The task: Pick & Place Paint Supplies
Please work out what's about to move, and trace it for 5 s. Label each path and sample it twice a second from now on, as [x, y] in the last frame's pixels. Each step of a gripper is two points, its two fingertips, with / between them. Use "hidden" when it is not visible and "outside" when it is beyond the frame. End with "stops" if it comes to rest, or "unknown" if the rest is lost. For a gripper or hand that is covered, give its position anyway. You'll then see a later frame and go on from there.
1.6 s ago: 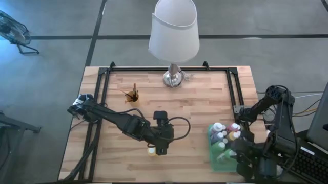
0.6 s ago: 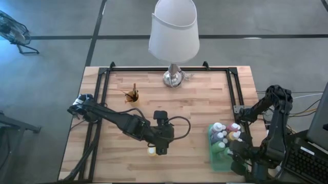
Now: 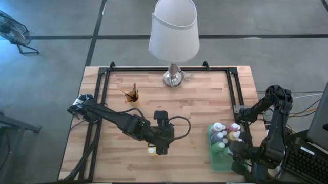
robot's left gripper: [174, 125]/[174, 138] [174, 125]/[174, 138] [174, 125]/[174, 139] [174, 126]/[175, 139] [168, 130]/[168, 144] [148, 141]/[149, 155] [136, 147]/[139, 161] [138, 152]/[141, 163] [140, 151]/[143, 162] [142, 149]/[145, 160] [143, 150]/[145, 161]
robot's right gripper: [229, 154]/[230, 150] [230, 153]/[231, 149] [230, 155]/[232, 147] [230, 151]/[232, 142] [225, 147]/[226, 139] [222, 145]/[223, 136] [220, 143]/[222, 134] [218, 141]/[220, 131] [211, 113]/[214, 106] [199, 109]/[200, 103] [191, 103]/[192, 98]

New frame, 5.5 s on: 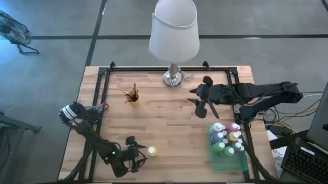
yellow paint bottle: [152, 151] [152, 151] [152, 151] [153, 151] [155, 152] [158, 153] [159, 153] stops
robot's left gripper: [145, 148]/[147, 159] [151, 149]/[153, 160] [153, 148]/[155, 159] [155, 148]/[156, 159] [159, 150]/[160, 159] stops
robot's right gripper: [187, 99]/[189, 93] [187, 99]/[189, 91] [187, 99]/[189, 91] [187, 99]/[189, 90] [187, 99]/[189, 91] [187, 98]/[189, 91] [185, 118]/[184, 112] [176, 140]/[174, 133] [165, 152]/[163, 144] [163, 155]/[161, 147] [163, 156]/[160, 147]

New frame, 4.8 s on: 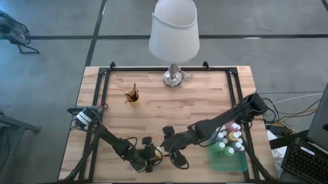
yellow paint bottle: [160, 152] [160, 152] [160, 152] [160, 152] [161, 153] [162, 154] [162, 153] [165, 150] [179, 150] [198, 155] [218, 160]
robot's right gripper: [163, 156]/[161, 147] [167, 159]/[163, 149] [163, 156]/[160, 146] [163, 156]/[160, 146] [163, 156]/[160, 146] [162, 156]/[160, 148] [162, 154]/[161, 150] [162, 153]/[161, 149] [181, 147]/[181, 143] [209, 162]/[209, 157] [219, 161]/[219, 156]

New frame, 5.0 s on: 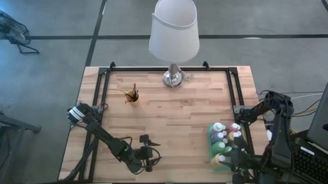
green paint bottle: [229, 151] [229, 151] [230, 152] [231, 154] [232, 157] [234, 159] stops
robot's right gripper: [219, 161]/[219, 156] [221, 158]/[222, 154] [220, 155]/[221, 151] [218, 155]/[220, 151] [218, 157]/[220, 149] [221, 160]/[223, 152] [236, 161]/[239, 154] [241, 164]/[246, 157] [243, 172]/[247, 166] [245, 176]/[250, 170] [247, 176]/[250, 169]

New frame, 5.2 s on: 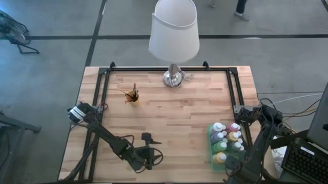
robot's right gripper: [248, 175]/[251, 168] [242, 176]/[246, 169] outside/[234, 181] outside/[251, 181] [248, 178]/[251, 173] [249, 174]/[252, 168] [249, 172]/[251, 169] [252, 173]/[252, 172] [251, 174]/[252, 172] [247, 174]/[250, 169] [247, 173]/[250, 168]

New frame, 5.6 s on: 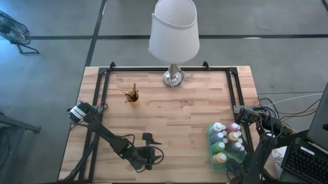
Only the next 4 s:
robot's right gripper: [247, 172]/[250, 168] [248, 173]/[250, 170] [255, 176]/[258, 173] [256, 177]/[259, 174] [251, 178]/[254, 175] [246, 175]/[249, 171] [242, 168]/[245, 164] [239, 164]/[242, 161] [238, 159]/[241, 156]

